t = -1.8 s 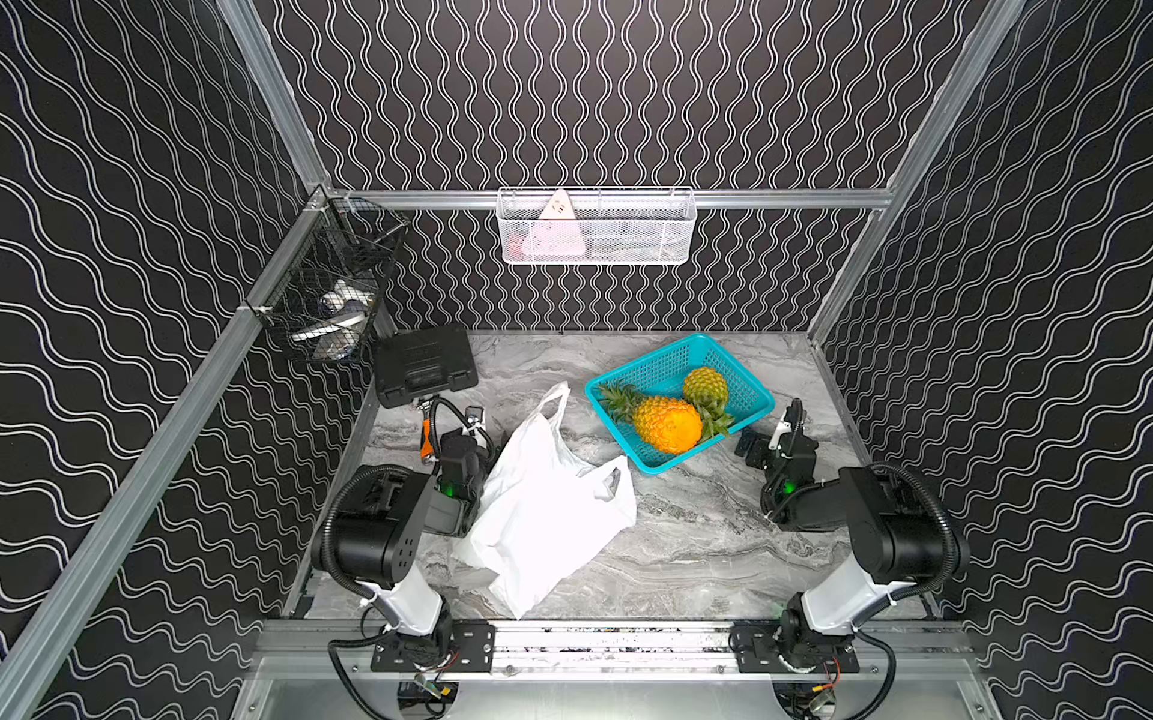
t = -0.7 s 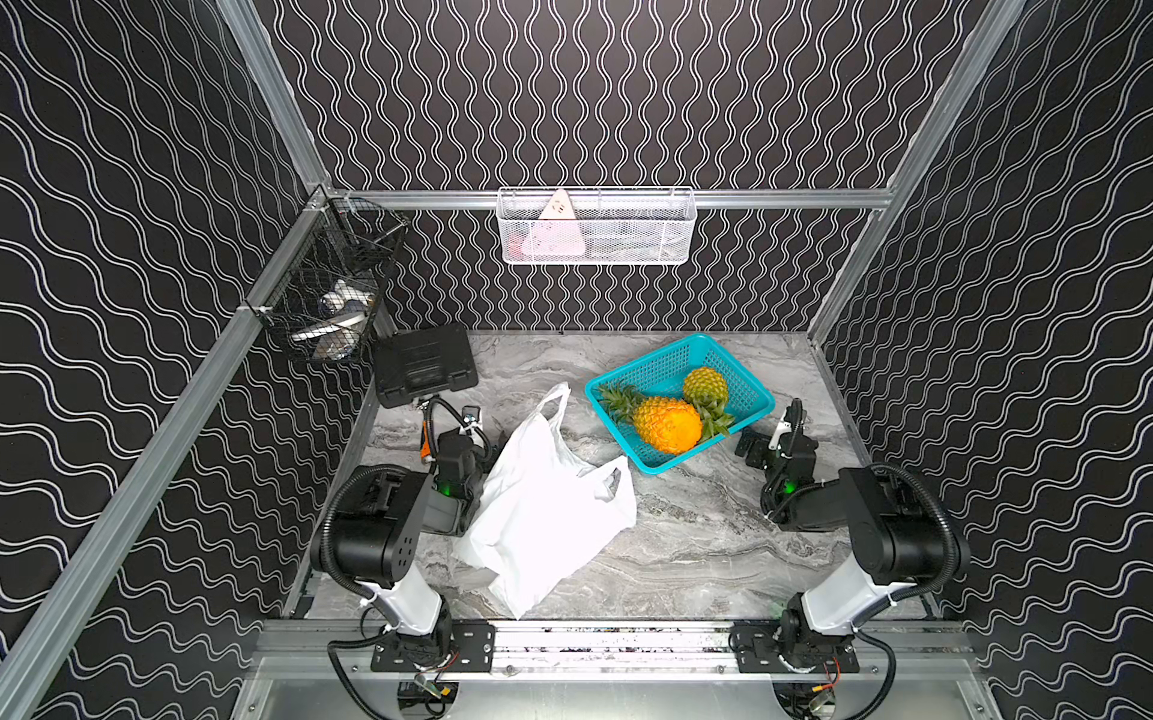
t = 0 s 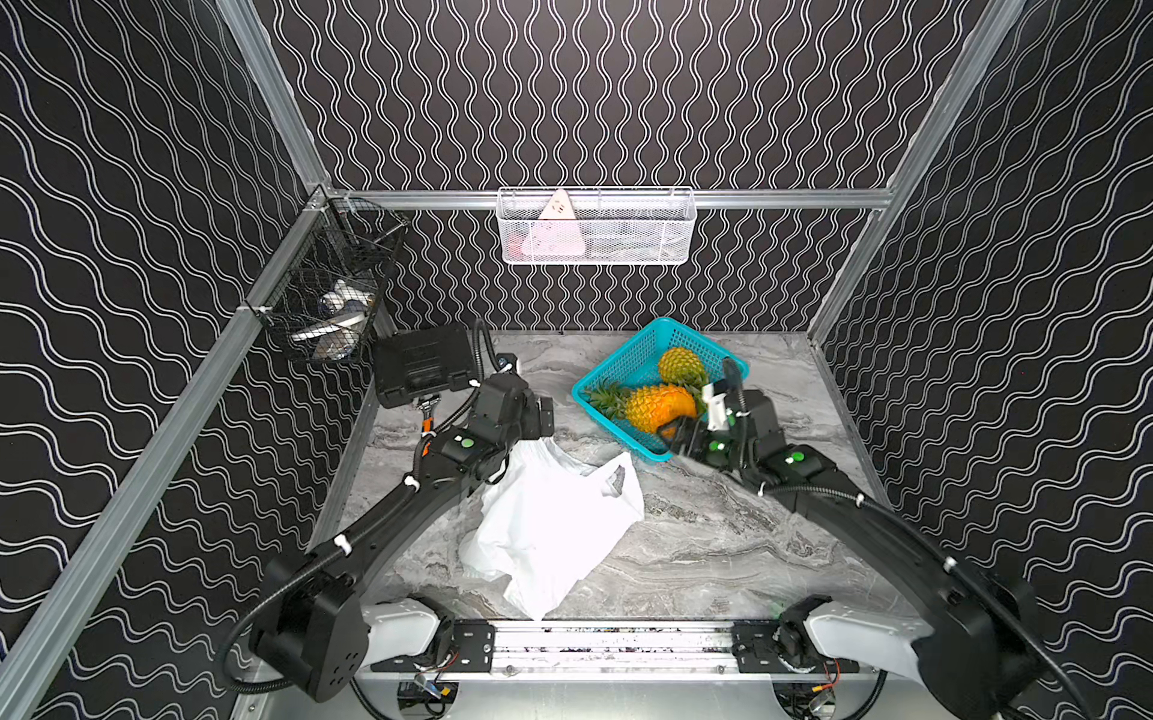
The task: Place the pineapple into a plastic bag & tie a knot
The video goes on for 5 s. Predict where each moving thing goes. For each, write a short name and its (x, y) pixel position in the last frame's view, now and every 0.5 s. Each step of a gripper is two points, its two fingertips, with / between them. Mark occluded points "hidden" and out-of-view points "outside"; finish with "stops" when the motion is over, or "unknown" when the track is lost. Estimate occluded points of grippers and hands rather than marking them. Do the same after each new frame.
large yellow pineapple: (649, 407) (649, 407) (649, 407) (649, 407) (648, 410) (646, 413) (645, 411) (644, 393) (643, 376) (668, 324) (623, 383)
small yellow pineapple: (688, 376) (688, 376) (688, 376) (688, 376) hidden hidden (690, 380) (701, 402) (712, 423) (694, 410) (688, 412)
white plastic bag: (550, 517) (550, 518) (550, 518) (551, 517) (541, 512) (532, 508) (526, 506) (528, 489) (530, 472) (544, 459) (553, 463)
teal plastic basket: (661, 389) (661, 389) (661, 389) (661, 389) (660, 389) (659, 389) (661, 391) (671, 400) (681, 409) stops
robot's left gripper: (499, 402)/(547, 402) (508, 431)/(554, 433) (509, 421)/(550, 426) (535, 427)/(536, 428) (531, 386)/(533, 386) (524, 392)/(525, 392) (520, 401)/(521, 402) (526, 396)/(528, 397) (539, 369)/(540, 369) (548, 358)/(549, 358) (562, 360)/(563, 359)
robot's right gripper: (657, 427)/(685, 434) (654, 466)/(683, 477) (615, 483)/(645, 491) (629, 435)/(658, 440) (673, 363)/(714, 378) (618, 366)/(659, 357) (597, 405)/(626, 379) (601, 395)/(603, 392) (644, 322)/(649, 322) (699, 269)/(703, 271) (659, 330)/(662, 332)

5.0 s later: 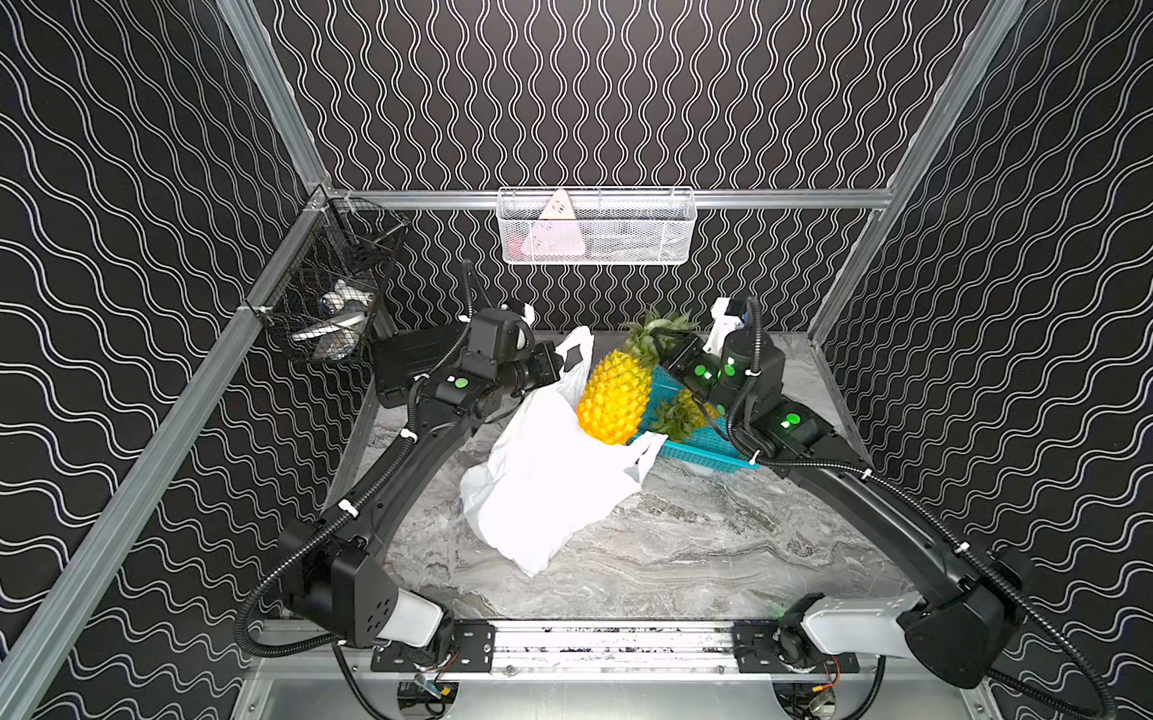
large yellow pineapple: (623, 383) (616, 371) (622, 398) (601, 413) (580, 428) (585, 434) stops
small yellow pineapple: (688, 412) (676, 412) (674, 410) (683, 407) (692, 403) (685, 409) (682, 412) (687, 415) (676, 382) (646, 331) (614, 346)
robot's left gripper: (562, 360)/(563, 359) (579, 367)/(580, 366) (590, 349)/(591, 348) (580, 337)/(581, 336) (570, 344)/(571, 344) (544, 366)/(545, 366) (539, 377)/(540, 376) (542, 370)/(543, 369) (541, 368)/(542, 367) (547, 362)/(549, 362) (557, 363)/(558, 363)
robot's right gripper: (659, 330)/(662, 332) (656, 330)/(658, 333) (651, 363)/(653, 366) (625, 386)/(628, 388) (590, 401)/(615, 403) (661, 395)/(700, 392) (651, 412)/(678, 385) (635, 423)/(650, 393) (652, 362)/(653, 361) (677, 276)/(677, 276) (624, 309)/(624, 309)

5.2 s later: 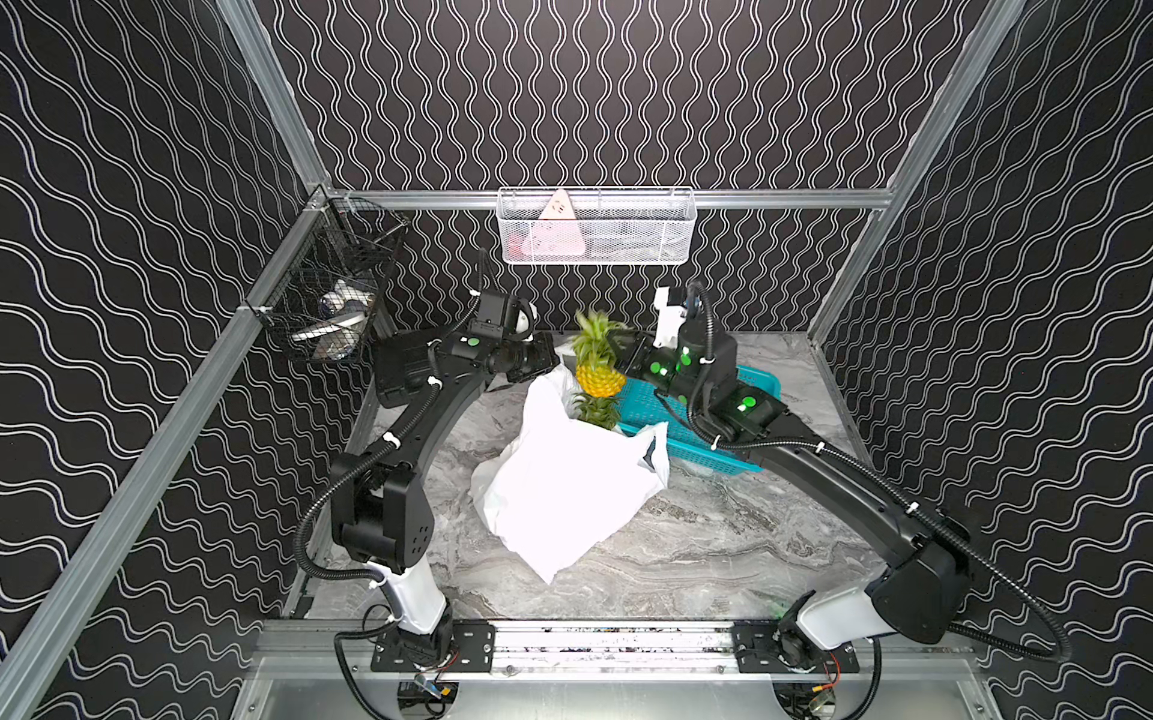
large yellow pineapple: (587, 437) (584, 445) hidden hidden (568, 463) (567, 462) (564, 459) hidden hidden hidden hidden
small yellow pineapple: (598, 362) (574, 384) (565, 417) (557, 420) (544, 432) (544, 434) (544, 430) hidden hidden hidden hidden
white plastic bag: (566, 475) (560, 484) (554, 486) (552, 497) (544, 504) (546, 505) (550, 499) (564, 473) (576, 449) (575, 456) (575, 459)
robot's left gripper: (557, 360)/(559, 359) (554, 362)/(555, 361) (551, 372)/(552, 371) (537, 383)/(538, 382) (533, 392)/(534, 392) (534, 392)/(535, 391) (527, 381)/(528, 381) (513, 349)/(514, 348) (537, 374)/(538, 374) (540, 364)/(542, 364) (546, 364)/(548, 364)
robot's right gripper: (610, 331)/(610, 331) (592, 357)/(592, 357) (592, 404)/(592, 404) (565, 422)/(565, 422) (603, 436)/(630, 442) (584, 436)/(610, 452) (590, 413)/(590, 413) (624, 343)/(624, 343) (676, 354)/(706, 353) (552, 376)/(568, 353) (545, 390)/(554, 366)

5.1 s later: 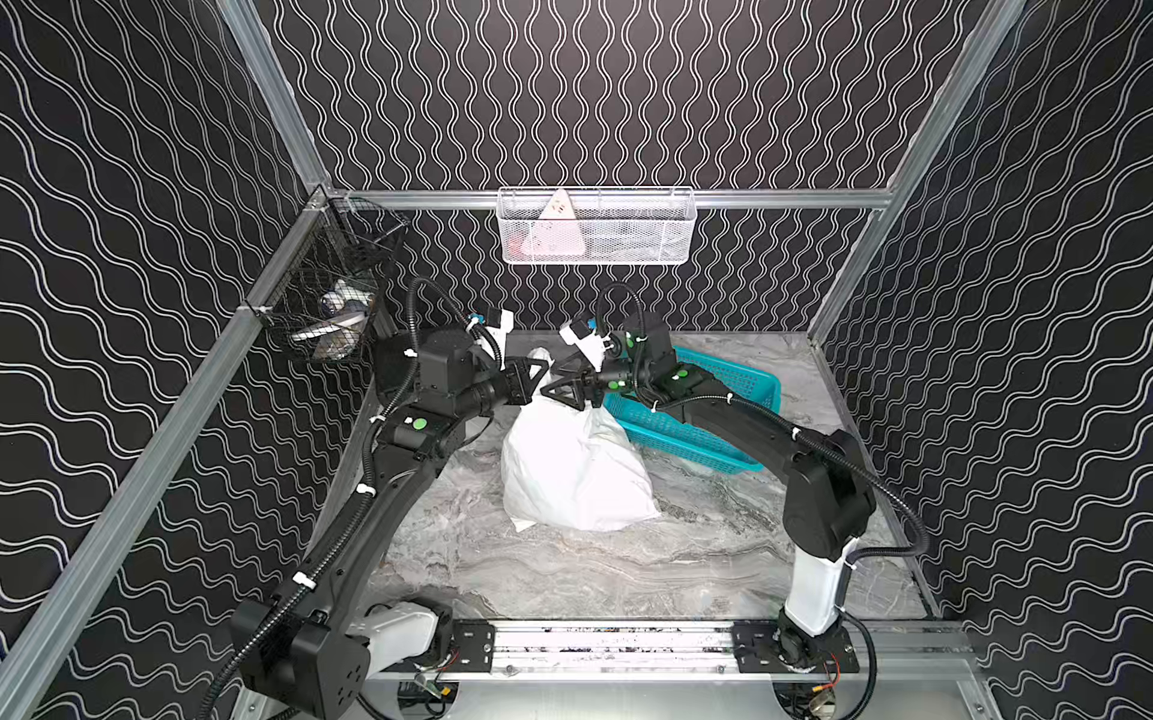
small yellow pineapple: hidden hidden (563, 400) (572, 438) hidden hidden (575, 441) (575, 442) (575, 443) hidden hidden
white plastic bag: (575, 459) (576, 442) (578, 412) (570, 426) (569, 433) (566, 439) (567, 442) (569, 442) (571, 438) (581, 444) (580, 445)
robot's left gripper: (546, 364)/(547, 364) (541, 365)/(542, 365) (530, 381)/(552, 386) (532, 404)/(564, 413) (551, 422)/(552, 422) (548, 431)/(549, 431) (551, 435)/(552, 435) (558, 441)/(559, 441) (551, 445)/(553, 446) (506, 409)/(549, 424) (537, 375)/(568, 392)
robot's right gripper: (542, 390)/(550, 366) (529, 361)/(529, 360) (537, 318)/(537, 318) (535, 345)/(535, 344) (537, 348)/(546, 332) (526, 310)/(539, 299) (513, 358)/(538, 355) (493, 376)/(514, 373) (506, 358)/(506, 358) stops

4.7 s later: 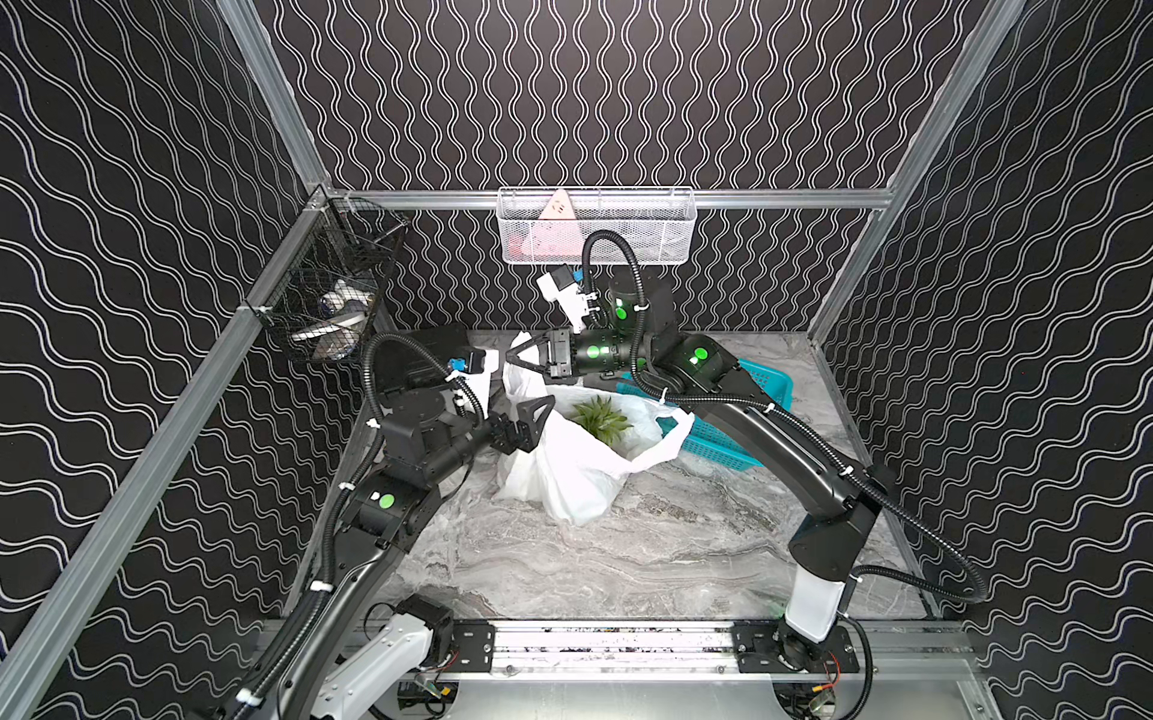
robot's left gripper: (510, 383)/(554, 400) (541, 380)/(563, 394) (549, 371)/(567, 388) (567, 388)/(568, 389) (569, 392)/(570, 393) (559, 389)/(560, 390) (549, 406)/(550, 406) (552, 406)/(553, 406) (553, 404)/(554, 404) (554, 407)/(554, 408) (561, 396)/(562, 397)
robot's right gripper: (506, 359)/(507, 359) (511, 355)/(511, 355) (507, 361)/(507, 361) (551, 325)/(563, 325) (647, 376)/(687, 382) (656, 349)/(656, 349) (637, 342)/(650, 343) (665, 412)/(697, 403) (633, 425)/(669, 404) (625, 398)/(651, 373) (629, 388)/(629, 387)

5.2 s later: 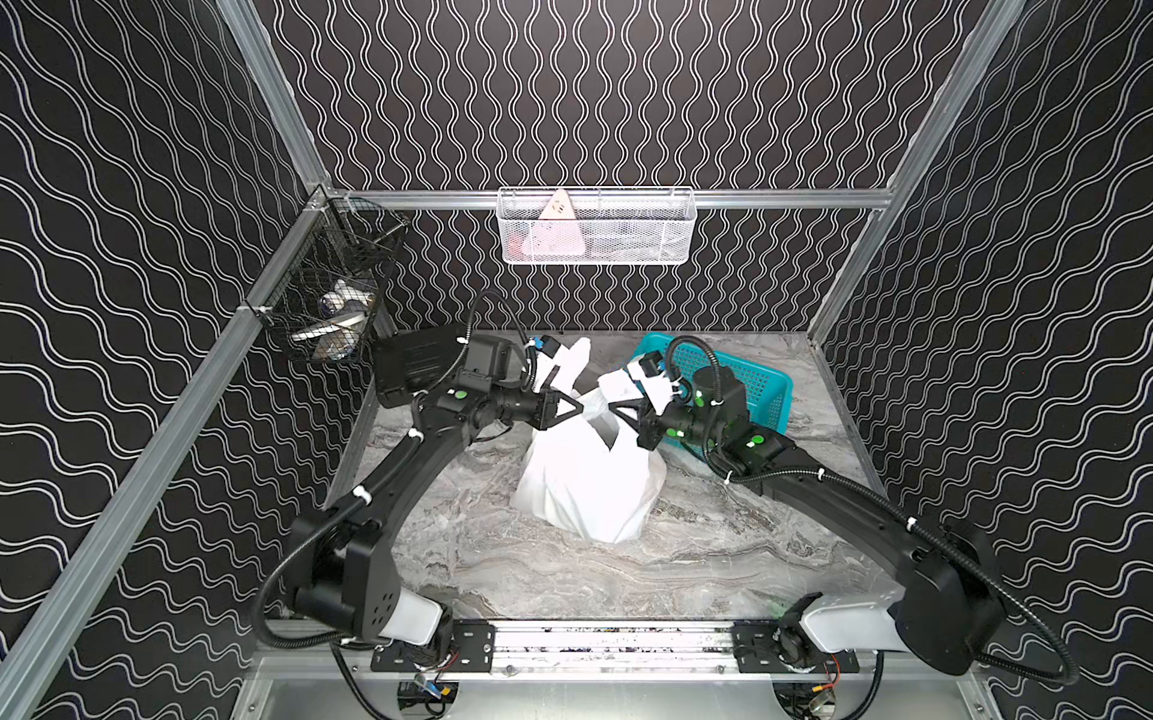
robot's left gripper: (580, 407)/(581, 407) (587, 422)/(595, 429) (591, 403)/(598, 414) (595, 410)/(596, 411) (607, 424)/(608, 424) (609, 425)/(609, 426) (600, 424)/(602, 426) (597, 416)/(598, 417) (600, 421)/(600, 422) (601, 425)/(602, 425) (595, 414)/(597, 415)
robot's right gripper: (610, 403)/(610, 403) (592, 411)/(592, 411) (590, 417)/(590, 417) (620, 402)/(641, 379) (593, 376)/(607, 370) (584, 378)/(587, 377) (611, 369)/(611, 369) (609, 434)/(609, 434) (603, 404)/(622, 393) (614, 379)/(615, 379) (613, 426)/(614, 426)

